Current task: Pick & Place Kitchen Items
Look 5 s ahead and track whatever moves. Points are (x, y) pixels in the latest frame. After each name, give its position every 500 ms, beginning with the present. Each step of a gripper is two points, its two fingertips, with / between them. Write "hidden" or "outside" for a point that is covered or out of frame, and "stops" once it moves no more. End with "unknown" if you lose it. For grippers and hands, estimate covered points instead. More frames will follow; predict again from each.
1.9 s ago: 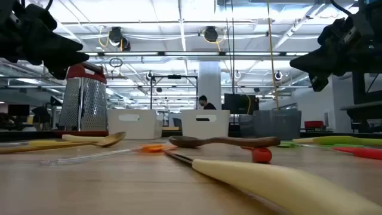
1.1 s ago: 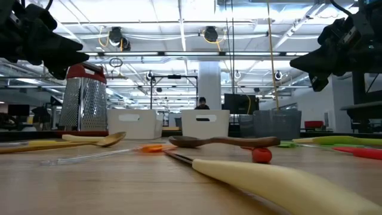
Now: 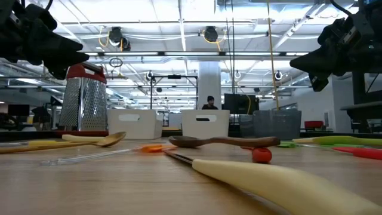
robot's left gripper: (90, 57)/(83, 48) (90, 58)/(83, 48) (91, 57)/(85, 51) (93, 54)/(87, 49) (97, 43)/(93, 37) (111, 55)/(105, 51) (121, 66)/(115, 65) (124, 71)/(121, 68) (124, 73)/(120, 68) (123, 74)/(120, 68) (123, 94)/(122, 90)

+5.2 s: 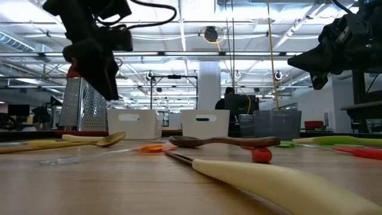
knife with cream handle: (107, 140) (107, 140) (106, 140) (105, 140) (106, 140) (106, 137) (105, 121) (120, 77) (157, 16) (175, 30) (160, 50)
robot's left gripper: (118, 101)/(113, 100) (109, 120)/(101, 123) (99, 139)/(89, 144) (98, 145)/(91, 148) (98, 146)/(97, 147) (101, 141)/(100, 141) (95, 124)/(94, 124) (113, 76)/(112, 72) (160, 9)/(159, 4) (176, 33)/(177, 30) (149, 56)/(150, 54)

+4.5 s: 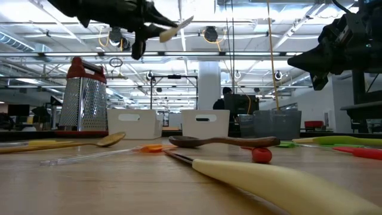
knife with cream handle: (175, 30) (160, 50) (144, 70) (131, 88) (126, 99) (128, 101) (131, 108) stops
robot's left gripper: (176, 33)/(177, 30) (149, 56)/(150, 54) (136, 72)/(139, 72) (124, 93)/(127, 93) (121, 98)/(124, 98) (122, 98)/(125, 98) (125, 106)/(129, 105) (126, 107)/(132, 106) (124, 108)/(130, 107) stops

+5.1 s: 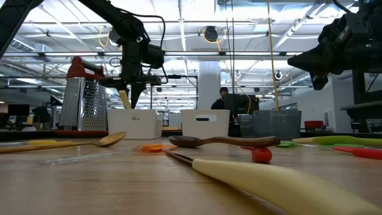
knife with cream handle: (130, 109) (128, 114) (126, 119) stops
robot's left gripper: (124, 108)/(129, 108) (122, 109)/(135, 108) (126, 99)/(141, 97) (134, 63)/(148, 55) (159, 26)/(178, 4) (157, 20)/outside (185, 71)/(226, 47) (179, 115)/(223, 91) (254, 68)/(285, 35) (210, 49)/(246, 28) (174, 81)/(222, 71)

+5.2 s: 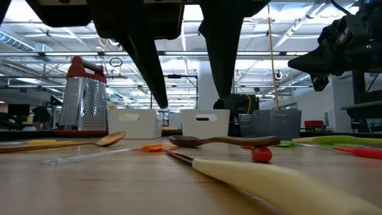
knife with cream handle: (276, 183) (276, 183) (276, 183) (276, 183) (251, 186) (228, 166) (199, 59) (176, 8) hidden hidden hidden
robot's left gripper: (164, 98)/(213, 90) (170, 155)/(223, 148) (179, 163)/(233, 153) (177, 167)/(230, 158) (174, 203)/(194, 202) (179, 181)/(186, 180) (171, 73)/(176, 72) outside outside outside (200, 32)/(202, 30)

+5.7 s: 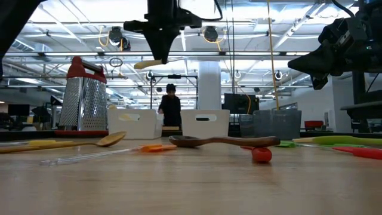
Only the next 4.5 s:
knife with cream handle: (158, 62) (152, 70) (147, 78) (137, 88) (132, 93) (134, 94) (137, 100) (140, 108) (142, 116) (142, 117)
robot's left gripper: (156, 62)/(158, 62) (151, 71)/(152, 71) (144, 79)/(145, 79) (127, 93)/(129, 93) (128, 91)/(130, 91) (130, 92)/(132, 92) (129, 98)/(132, 98) (131, 101)/(143, 101) (128, 82)/(142, 80) (128, 60)/(137, 58)

